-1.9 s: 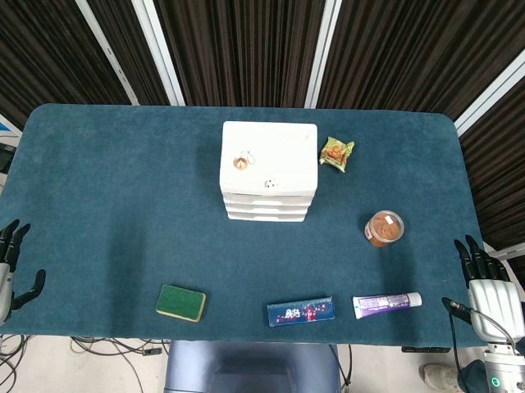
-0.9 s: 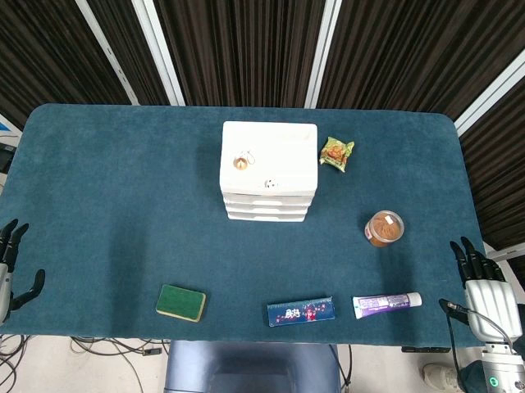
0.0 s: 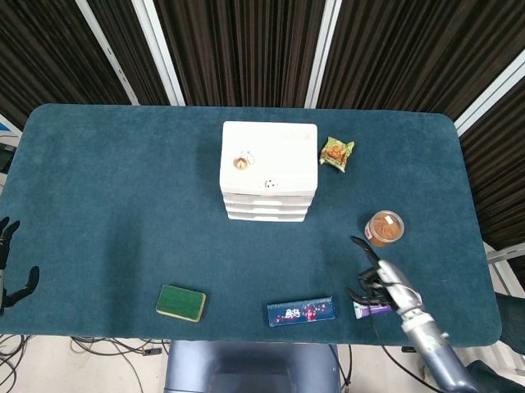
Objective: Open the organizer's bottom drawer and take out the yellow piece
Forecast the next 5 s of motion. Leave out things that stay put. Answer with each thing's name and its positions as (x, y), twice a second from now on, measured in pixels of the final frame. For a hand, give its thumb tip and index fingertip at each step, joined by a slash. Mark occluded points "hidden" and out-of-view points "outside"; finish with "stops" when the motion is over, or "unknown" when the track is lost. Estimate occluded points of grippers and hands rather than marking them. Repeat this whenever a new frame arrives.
right robot hand: (346, 289)/(351, 237) (297, 267)/(296, 228) (282, 254)/(281, 219) (271, 249)/(271, 216) (262, 245)/(261, 212) (256, 242)/(255, 209) (253, 241)/(253, 209) (251, 241)/(252, 209) (251, 244)/(250, 213) (251, 249)/(249, 218) (252, 255)/(248, 223)

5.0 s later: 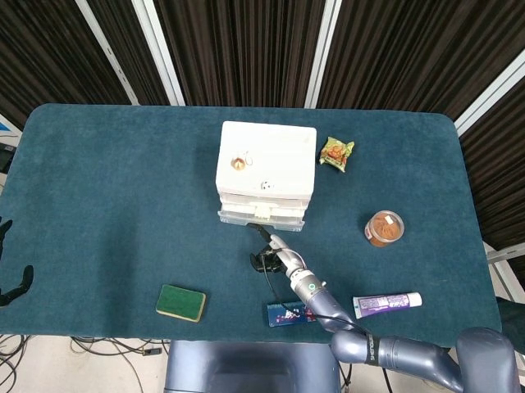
pale yellow wrapped piece: (262, 210) (262, 211) (262, 211) (262, 211) (262, 211) (262, 211) (262, 212) (262, 213) (262, 214) (262, 217) (262, 221)
right robot hand: (252, 255)/(248, 223) (255, 259)/(249, 228) (257, 267)/(248, 235) (267, 259)/(259, 224) (267, 255)/(259, 218) (268, 251)/(260, 215) (267, 248)/(259, 217) (263, 248)/(255, 222) (257, 249)/(248, 223) (258, 253)/(247, 228) (258, 257)/(247, 233)

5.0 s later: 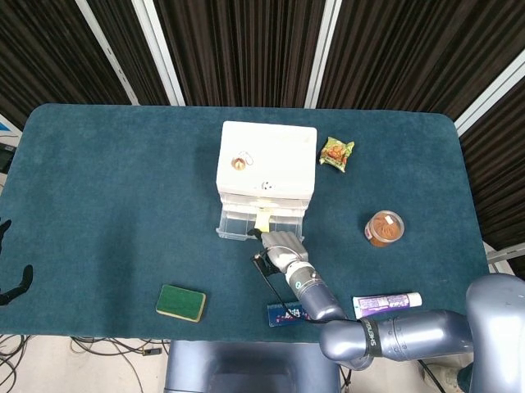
pale yellow wrapped piece: (262, 221) (262, 226) (263, 229) (263, 232) stops
right robot hand: (258, 257)/(247, 233) (259, 262)/(247, 239) (260, 266)/(248, 243) (260, 269)/(248, 246) (260, 271)/(248, 248) (260, 267)/(248, 233) (255, 252)/(240, 216) (254, 249)/(233, 216) (253, 248)/(231, 218) (255, 247)/(235, 218) (257, 247)/(238, 224)

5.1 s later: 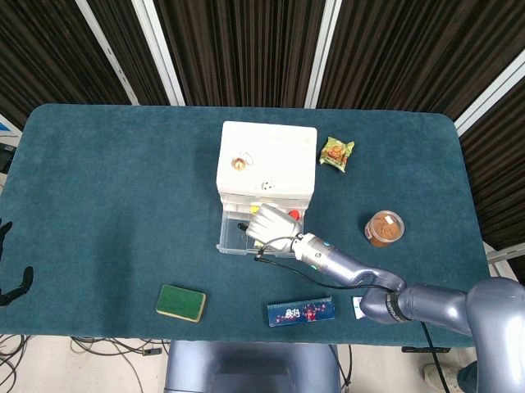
pale yellow wrapped piece: (262, 234) (262, 234) (262, 234) (262, 234) (262, 234) (262, 235) (260, 236) (259, 236) (258, 236) (260, 235) (314, 237)
right robot hand: (258, 247)/(239, 225) (256, 246)/(237, 227) (257, 245)/(240, 229) (255, 244)/(237, 231) (255, 243)/(238, 229) (256, 243)/(240, 229) (256, 242)/(244, 230) (256, 242)/(244, 230) (255, 241)/(244, 228) (259, 239)/(242, 222) (314, 240)/(302, 224)

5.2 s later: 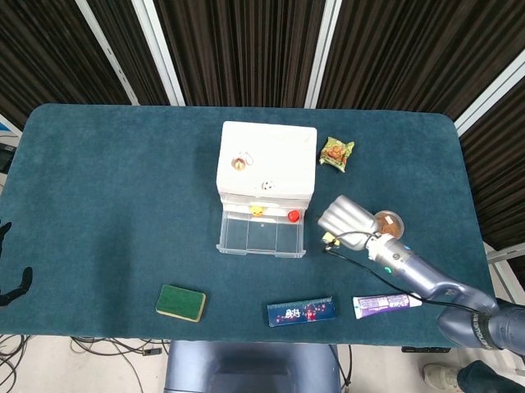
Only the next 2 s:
pale yellow wrapped piece: (332, 237) (347, 244) (347, 250) stops
right robot hand: (332, 241)/(322, 225) (346, 248)/(333, 231) (344, 255)/(329, 234) (373, 253)/(364, 217) (429, 248)/(435, 192)

